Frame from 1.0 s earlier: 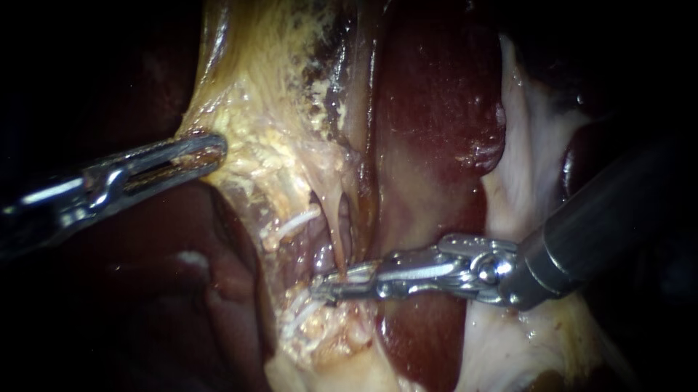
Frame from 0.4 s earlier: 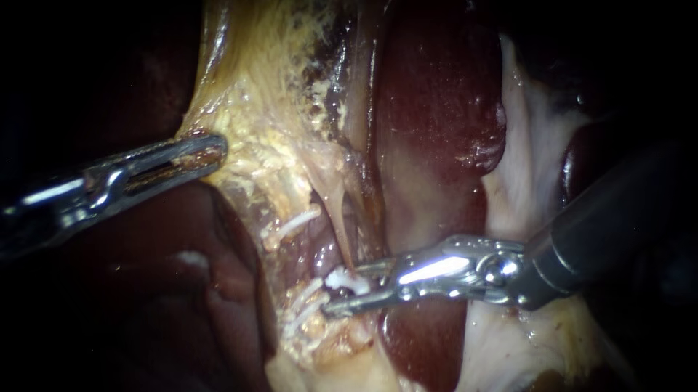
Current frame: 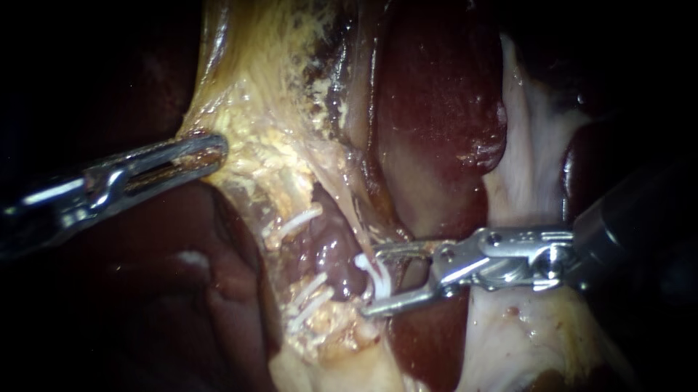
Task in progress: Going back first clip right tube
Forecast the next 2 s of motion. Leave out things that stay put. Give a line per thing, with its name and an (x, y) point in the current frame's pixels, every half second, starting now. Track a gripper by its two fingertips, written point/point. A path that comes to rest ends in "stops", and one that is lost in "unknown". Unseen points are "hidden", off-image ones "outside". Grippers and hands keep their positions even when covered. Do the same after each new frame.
white surgical clip: (375, 275) (346, 279) (346, 279) (352, 282) (358, 284)
yellowish gallbladder with tubes: (286, 118) (286, 118) (286, 118) (302, 118) (318, 118)
left gripper: (226, 142)/(222, 160) (226, 142)/(222, 160) (227, 143)/(224, 161) (260, 152)/(259, 170) (289, 155)/(288, 172)
right gripper: (373, 249)/(363, 313) (394, 237)/(390, 303) (401, 206)/(405, 280) (422, 186)/(424, 263) (432, 179)/(435, 257)

